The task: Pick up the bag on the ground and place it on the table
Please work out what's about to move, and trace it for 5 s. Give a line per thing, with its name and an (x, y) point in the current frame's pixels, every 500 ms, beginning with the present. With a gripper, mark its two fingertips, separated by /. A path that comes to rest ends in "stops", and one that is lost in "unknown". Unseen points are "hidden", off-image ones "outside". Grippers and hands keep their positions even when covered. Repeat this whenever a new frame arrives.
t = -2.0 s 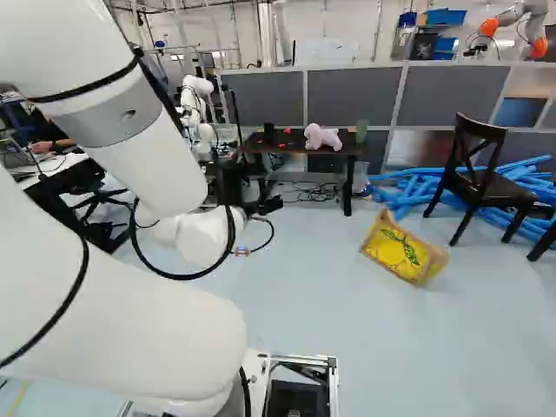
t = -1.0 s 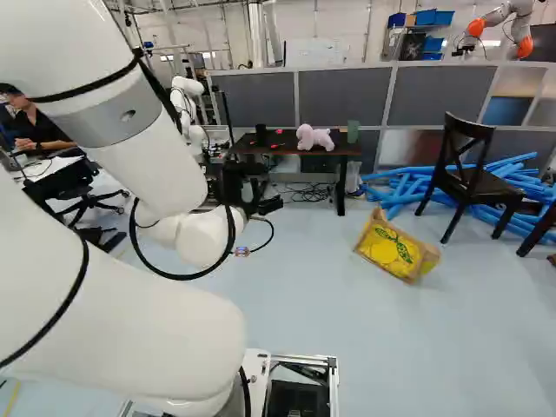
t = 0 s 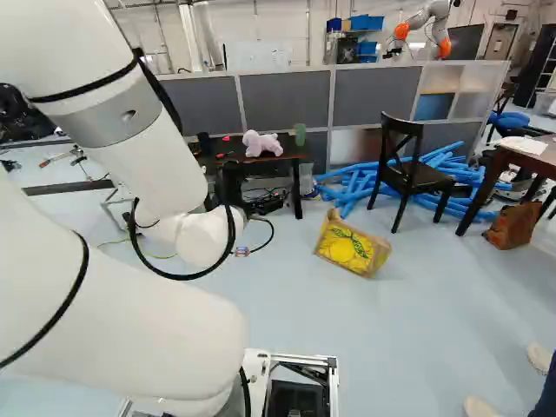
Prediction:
yellow printed burlap bag: (352, 246) (344, 255) (337, 264) (329, 273) (321, 281) (314, 288) stops
black two-finger gripper: (217, 167)/(257, 169) (217, 167)/(257, 169) (217, 167)/(257, 169) (217, 167)/(257, 169) (217, 167)/(257, 169) (218, 166)/(258, 169) (224, 163)/(264, 166) (237, 160)/(275, 163) (250, 161)/(285, 163) (259, 166)/(292, 168) (268, 171)/(299, 173)

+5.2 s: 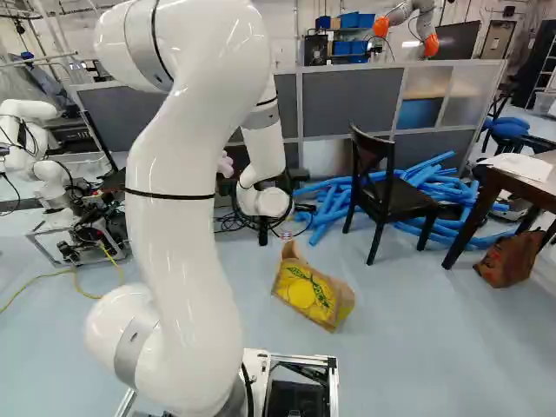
black two-finger gripper: (272, 173)/(302, 175) (274, 183)/(303, 182) (273, 198)/(299, 191) (273, 213)/(296, 198) (276, 232)/(295, 209) (281, 247)/(297, 224) (287, 258)/(303, 238) (291, 266)/(309, 250) (296, 274)/(314, 259) (298, 280)/(316, 265) (299, 286)/(316, 271)

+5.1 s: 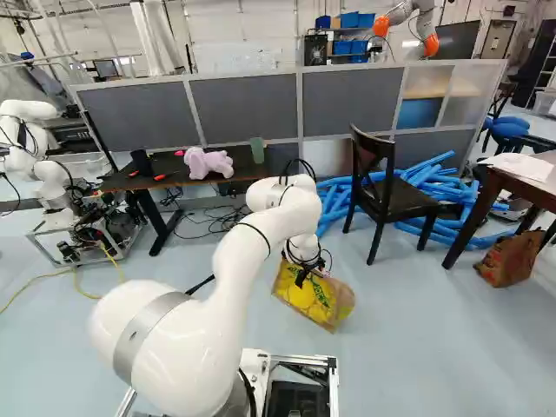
yellow printed burlap bag: (312, 289) (312, 290) (312, 291) (306, 292) (299, 291) (292, 290) (285, 289) (280, 291) (275, 292) (271, 292) (269, 291)
black two-finger gripper: (299, 287)/(316, 272) (308, 282)/(311, 280) (309, 280)/(312, 278) (303, 280)/(306, 279) (296, 279)/(299, 277) (288, 276)/(291, 274) (280, 274)/(282, 272) (273, 274)/(275, 272) (266, 274)/(269, 272) (261, 273)/(265, 271) (259, 270)/(262, 269)

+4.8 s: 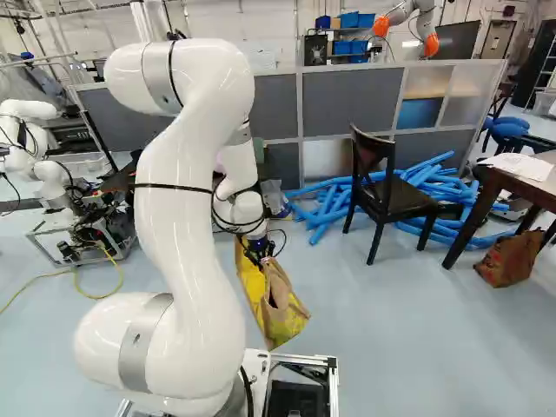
yellow printed burlap bag: (270, 292) (268, 288) (266, 284) (264, 276) (263, 271) (262, 267) (259, 260) (256, 251) (252, 242) (249, 234) (245, 227)
black two-finger gripper: (260, 271)/(263, 269) (257, 268)/(261, 268) (254, 264)/(258, 263) (253, 256)/(257, 255) (251, 248)/(255, 247) (248, 241)/(253, 240) (245, 234)/(251, 233) (242, 224)/(248, 224) (239, 215)/(244, 214) (234, 206)/(240, 205) (230, 195)/(235, 194)

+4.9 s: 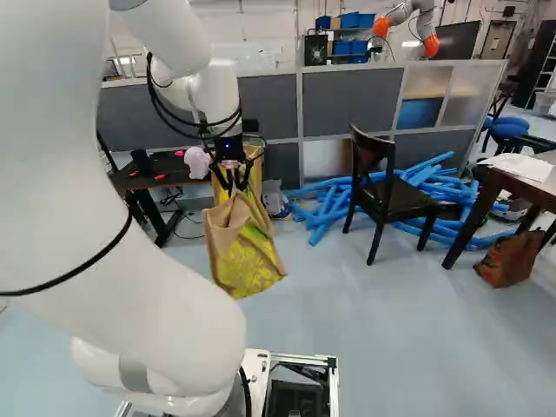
yellow printed burlap bag: (245, 228) (245, 219) (246, 212) (242, 205) (236, 195) (232, 189) (231, 189) (232, 189) (231, 189) (229, 189) (235, 189)
black two-finger gripper: (230, 197)/(235, 196) (230, 186)/(235, 185) (230, 174)/(235, 173) (227, 159)/(233, 158) (222, 145)/(228, 144) (219, 136)/(226, 135) stops

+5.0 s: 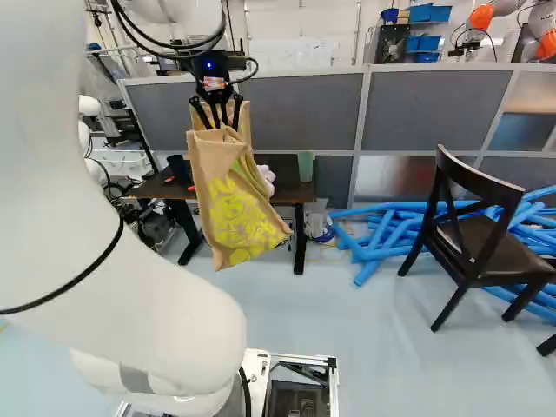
yellow printed burlap bag: (235, 189) (232, 183) (232, 168) (230, 155) stops
black two-finger gripper: (218, 135)/(225, 134) (218, 129)/(225, 129) (217, 112)/(224, 111) (215, 91)/(222, 90) (214, 90)/(221, 89) stops

